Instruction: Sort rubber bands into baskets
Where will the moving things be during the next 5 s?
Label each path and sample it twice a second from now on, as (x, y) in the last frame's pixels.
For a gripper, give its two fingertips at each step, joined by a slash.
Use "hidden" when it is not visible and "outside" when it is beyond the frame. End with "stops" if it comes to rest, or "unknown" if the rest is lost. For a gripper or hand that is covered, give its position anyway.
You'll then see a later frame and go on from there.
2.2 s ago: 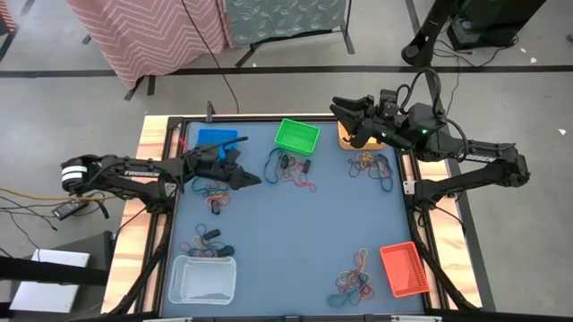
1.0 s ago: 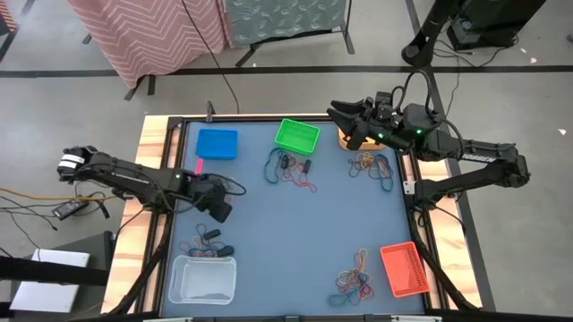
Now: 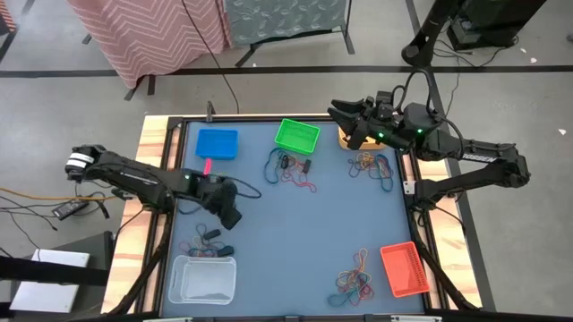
robot's left gripper: (235, 211)/(235, 211) (290, 164)/(290, 164) (349, 136)/(349, 136) (352, 133)/(354, 136) (343, 122)/(350, 133) (304, 135)/(309, 145) (291, 152)/(296, 161) (282, 152)/(290, 158) (282, 153)/(289, 160) (283, 155)/(290, 161) (286, 156)/(289, 159)
robot's right gripper: (328, 109)/(332, 102) (338, 96)/(340, 89) (352, 85)/(352, 76) (348, 88)/(348, 80) (346, 90)/(347, 81) (341, 93)/(343, 85) (338, 98)/(341, 89) stops

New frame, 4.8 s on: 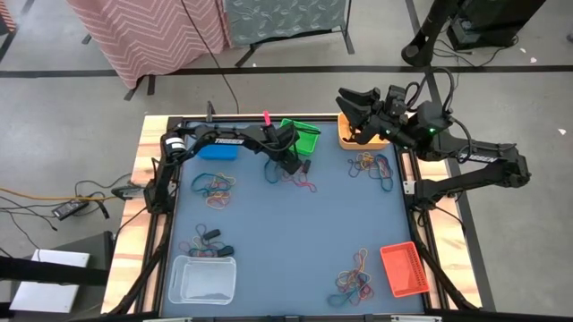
robot's left gripper: (285, 155)/(291, 160) (288, 155)/(288, 156) (310, 141)/(310, 142) (340, 144)/(340, 144) (363, 120)/(364, 122) (353, 119)/(359, 127) (327, 124)/(331, 132) (297, 155)/(298, 162) (257, 157)/(260, 161) (251, 154)/(254, 158) (252, 156)/(254, 160)
robot's right gripper: (337, 98)/(339, 90) (337, 98)/(339, 90) (345, 91)/(346, 82) (349, 87)/(350, 79) (345, 91)/(346, 83) (342, 93)/(344, 85) (342, 93)/(344, 85) (333, 104)/(336, 95) (306, 144)/(315, 142) (306, 162)/(317, 162) (301, 162)/(312, 164)

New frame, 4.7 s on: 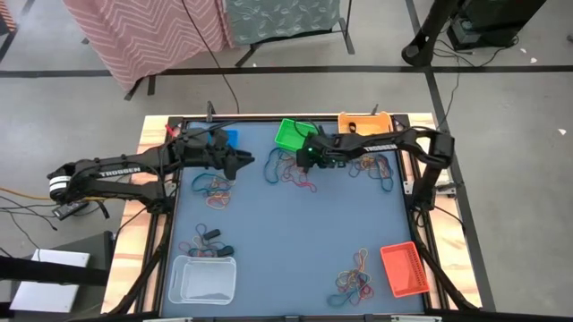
robot's left gripper: (252, 155)/(255, 159) (252, 156)/(254, 160) (251, 156)/(254, 161) (251, 154)/(254, 159) (251, 154)/(254, 158) (251, 153)/(254, 157) (253, 183)/(253, 188) (214, 221)/(216, 230) (212, 220)/(217, 235) (212, 223)/(219, 238) (239, 216)/(239, 217)
robot's right gripper: (307, 163)/(318, 164) (303, 163)/(313, 165) (310, 159)/(310, 159) (350, 142)/(350, 142) (362, 120)/(366, 120) (356, 124)/(370, 123) (341, 134)/(353, 131) (333, 146)/(345, 140) (332, 148)/(344, 142) (332, 148)/(344, 142) (318, 150)/(328, 145)

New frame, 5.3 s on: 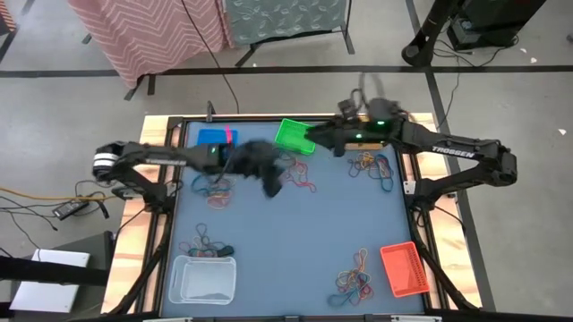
robot's left gripper: (286, 165)/(286, 165) (347, 136)/(347, 136) (358, 121)/(360, 123) (352, 122)/(360, 131) (321, 115)/(328, 127) (287, 185)/(289, 200) (231, 221)/(230, 237) (231, 231)/(227, 248) (232, 235)/(230, 251) (227, 245)/(227, 262) (228, 243)/(229, 259)
robot's right gripper: (305, 134)/(306, 128) (374, 90)/(365, 77) (376, 98)/(368, 85) (374, 93)/(369, 81) (356, 101)/(353, 91) (340, 115)/(339, 104) (332, 130)/(332, 120) (328, 138)/(329, 127) (328, 141)/(329, 130) stops

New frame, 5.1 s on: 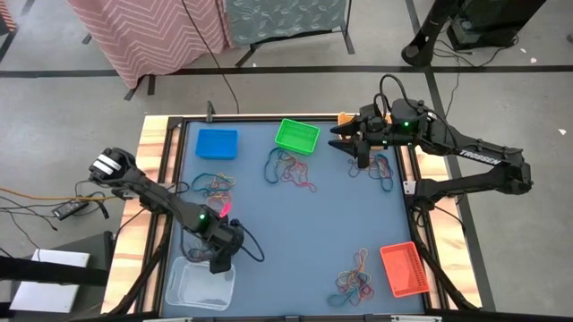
robot's left gripper: (227, 244)/(228, 260) (227, 244)/(228, 259) (227, 246)/(228, 258) (226, 247)/(227, 256) (226, 248)/(227, 252) (226, 247)/(226, 247) (231, 243)/(231, 247) (229, 245)/(231, 256) (229, 243)/(231, 254) stops

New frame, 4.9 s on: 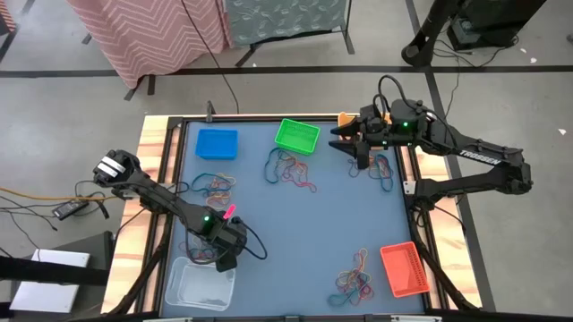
robot's left gripper: (230, 243)/(231, 252) (229, 245)/(231, 253) (229, 248)/(231, 256) (228, 252)/(228, 254) (229, 247)/(229, 248) (274, 178)/(274, 178) (333, 146)/(333, 146) (353, 125)/(354, 126) (348, 121)/(352, 131) (346, 126)/(350, 136) (318, 107)/(322, 118)
robot's right gripper: (329, 144)/(330, 132) (329, 145)/(331, 133) (329, 145)/(331, 133) (329, 145)/(331, 133) (329, 145)/(330, 133) (332, 120)/(332, 108) (335, 102)/(339, 92) (338, 94)/(343, 86) (337, 95)/(344, 85) (343, 94)/(349, 84) (357, 118)/(365, 110)

